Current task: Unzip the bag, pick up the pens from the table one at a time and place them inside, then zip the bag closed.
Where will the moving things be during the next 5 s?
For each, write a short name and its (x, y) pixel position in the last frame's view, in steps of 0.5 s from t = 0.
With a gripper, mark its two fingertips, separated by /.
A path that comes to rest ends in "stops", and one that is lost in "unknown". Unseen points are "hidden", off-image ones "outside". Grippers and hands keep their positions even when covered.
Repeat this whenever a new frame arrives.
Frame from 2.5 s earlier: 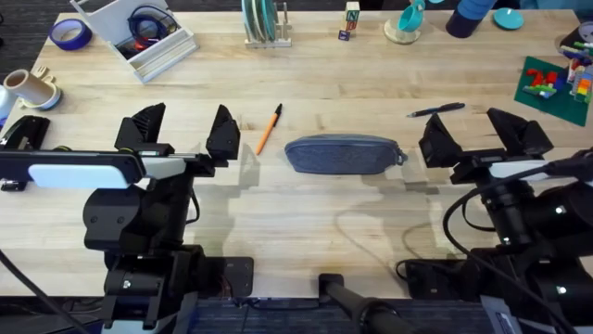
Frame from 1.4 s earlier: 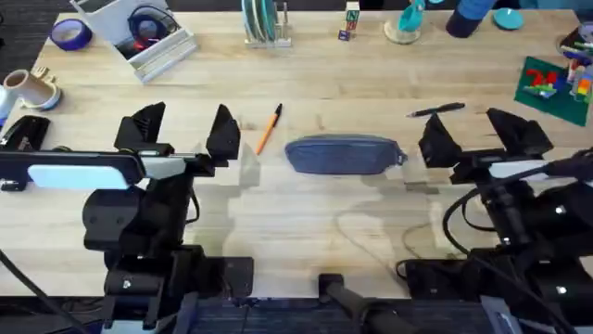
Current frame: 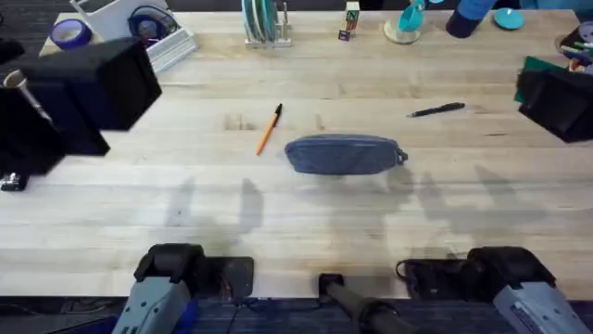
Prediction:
robot's left gripper: (19, 42)/(128, 44) (67, 39)/(157, 40) (93, 53)/(173, 54) (154, 69)/(209, 101) (219, 70)/(244, 119) (261, 101)/(272, 146) (274, 116)/(282, 160) (290, 128)/(293, 166) (294, 130)/(298, 166) (295, 136)/(297, 157) (296, 145)/(296, 145)
robot's right gripper: (531, 69)/outside (503, 71)/(575, 63) (487, 74)/(555, 68) (487, 75)/(555, 68) (487, 76)/(554, 69) stops

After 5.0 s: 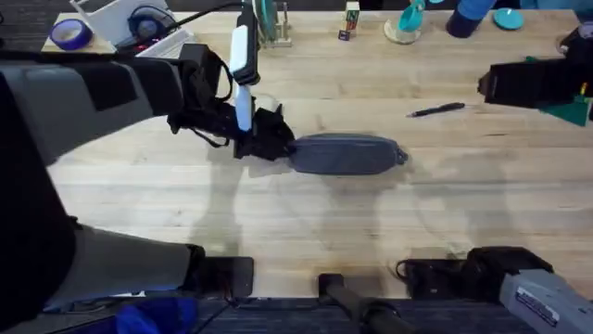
robot's right gripper: (486, 80)/(553, 73) (475, 120)/(533, 80) (440, 183)/(455, 128) (429, 197)/(434, 146) (419, 191)/(418, 147) (407, 178)/(405, 138) (402, 177)/(401, 140) (400, 179)/(397, 142) stops

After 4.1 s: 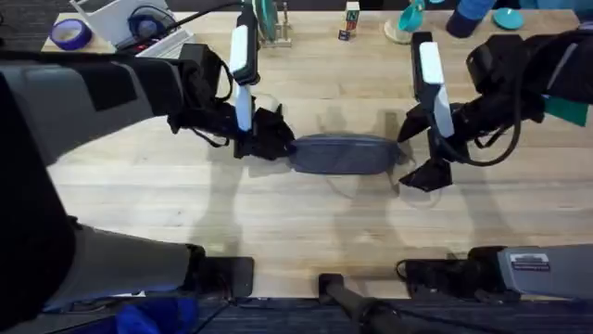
robot's right gripper: (400, 178)/(398, 142) (399, 178)/(398, 142) (400, 181)/(399, 146) (397, 179)/(397, 144) (396, 176)/(395, 146) (398, 177)/(397, 146) (398, 161)/(398, 161) (404, 166)/(404, 166) (403, 167)/(403, 167) (398, 166)/(398, 165) (396, 158)/(396, 158)

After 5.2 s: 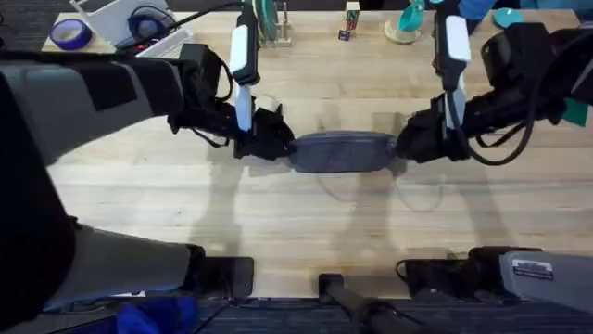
robot's right gripper: (393, 149)/(393, 149) (384, 135)/(384, 135) (377, 129)/(377, 129) (356, 125)/(356, 125) (337, 109)/(337, 109) (331, 109)/(331, 109) (313, 124)/(313, 124) (307, 122)/(307, 122) (305, 124)/(305, 124) (310, 149)/(301, 99) (310, 149)/(301, 99)

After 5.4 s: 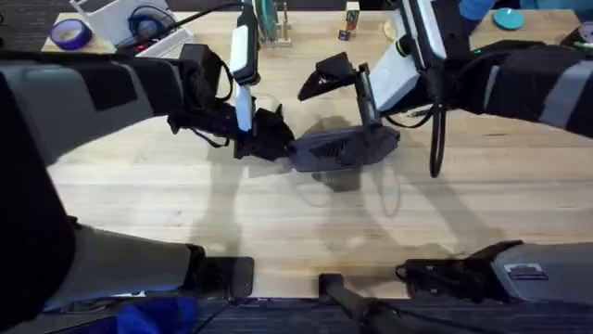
robot's right gripper: (310, 149)/(301, 100) (333, 142)/(328, 92) (378, 154)/(376, 103) (402, 163)/(402, 113) (411, 170)/(410, 122) (405, 165)/(403, 122) (395, 158)/(393, 119) stops

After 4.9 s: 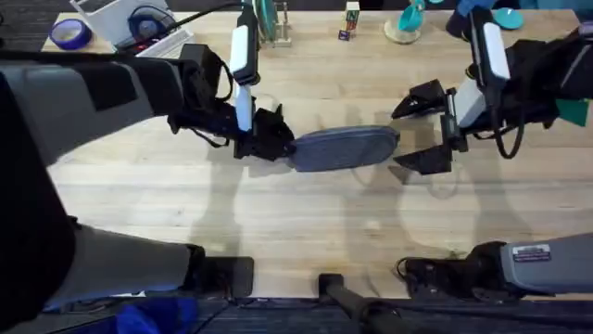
robot's right gripper: (395, 157)/(393, 117) (395, 157)/(394, 117) (395, 157)/(394, 117) (394, 137)/(394, 137) (396, 138)/(396, 138) (401, 135)/(401, 135) (400, 131)/(400, 131) (399, 128)/(399, 128) (398, 122)/(398, 122) (388, 120)/(388, 120) (368, 127)/(368, 127)

